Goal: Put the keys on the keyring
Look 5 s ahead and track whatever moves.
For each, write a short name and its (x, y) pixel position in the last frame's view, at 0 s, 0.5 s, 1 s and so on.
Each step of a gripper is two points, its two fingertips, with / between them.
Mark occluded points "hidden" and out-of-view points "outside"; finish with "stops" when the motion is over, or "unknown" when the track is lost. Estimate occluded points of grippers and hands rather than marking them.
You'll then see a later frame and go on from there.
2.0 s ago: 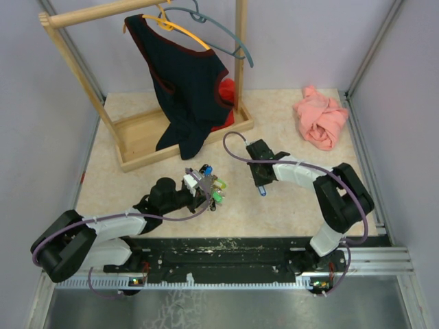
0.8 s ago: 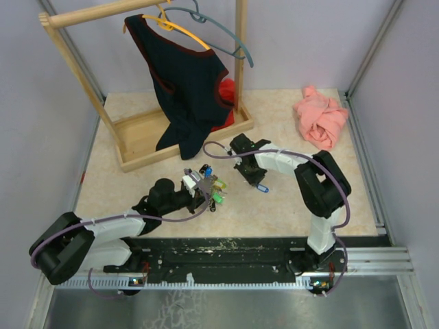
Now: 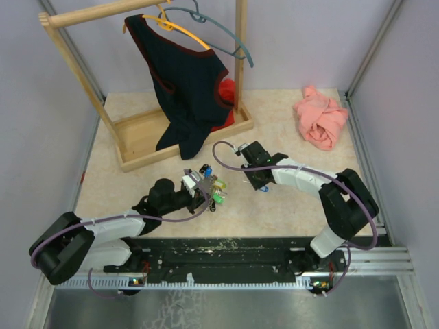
key with blue tag: (259, 186) (259, 186) (263, 188) (260, 187) (258, 186) (256, 185) hidden hidden hidden (250, 183) (247, 181)
robot's right gripper: (255, 186)/(259, 183) (255, 185)/(258, 183) (261, 187)/(262, 186) (275, 184)/(276, 184) (263, 186)/(264, 185) (246, 181)/(248, 179) (247, 179)/(251, 176) (248, 183)/(252, 179) (249, 184)/(251, 181) (247, 181)/(248, 181) (240, 180)/(241, 180)

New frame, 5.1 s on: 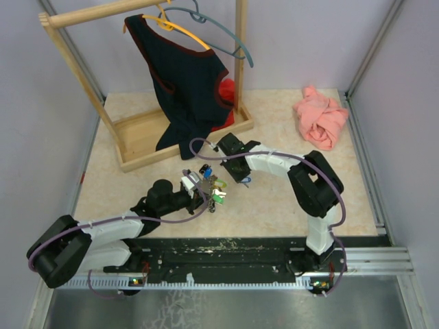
key with blue tag: (246, 181) (246, 181) hidden hidden hidden hidden hidden hidden hidden (229, 186) (236, 191)
robot's right gripper: (240, 180)/(240, 179) (242, 180)/(246, 177) (239, 177)/(243, 174) (237, 174)/(241, 173) (239, 177)/(243, 176) (239, 178)/(242, 177) (241, 177)/(241, 177) (234, 182)/(235, 181) (233, 190)/(233, 189) (226, 186)/(226, 186) (239, 188)/(240, 188)

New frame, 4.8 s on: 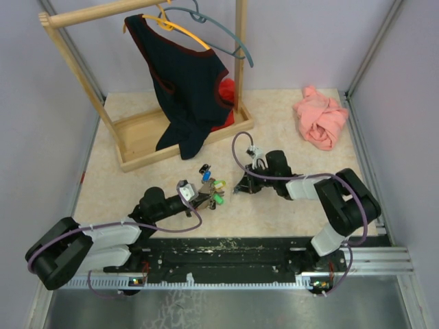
robot's left gripper: (210, 196)/(210, 196) (210, 196)/(210, 196) (211, 199)/(211, 199) (214, 203)/(214, 203) stops
robot's right gripper: (235, 188)/(235, 188) (232, 189)/(232, 189) (227, 193)/(228, 192) (223, 200)/(223, 199) (221, 204)/(221, 204) stops

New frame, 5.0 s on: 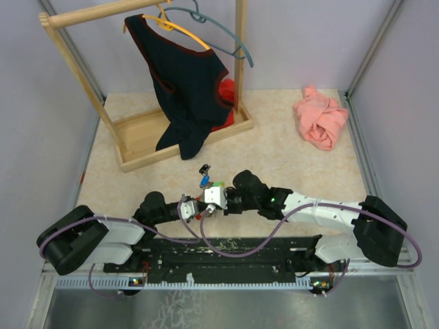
robot's right gripper: (218, 205)/(218, 204) (218, 205)/(218, 205) (216, 206)/(216, 205) (215, 207)/(215, 206) (215, 205)/(215, 205) (232, 196)/(232, 196) (239, 185)/(239, 185) (235, 183)/(239, 181) (236, 177)/(242, 174) (227, 186)/(230, 182) (216, 195)/(217, 190)

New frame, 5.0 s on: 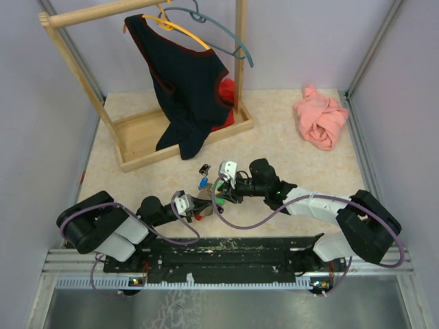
robot's right gripper: (216, 195)/(217, 190) (216, 200)/(217, 194) (216, 204)/(216, 199) (215, 205)/(216, 201) (215, 205)/(215, 202) (213, 206)/(213, 205) (214, 204)/(214, 203) (213, 206)/(213, 204) (214, 204)/(214, 203) (219, 203)/(219, 202) (219, 202)/(219, 201)

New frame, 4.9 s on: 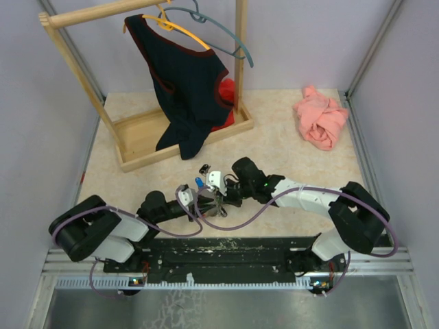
robot's right gripper: (219, 202)/(219, 201) (218, 200)/(218, 199) (219, 200)/(219, 199) (219, 199)/(219, 198) (219, 198)/(219, 197) (226, 187)/(229, 182) (240, 187)/(244, 185) (239, 181)/(243, 180) (238, 185)/(241, 184) (237, 185)/(238, 185) (230, 187)/(231, 187)

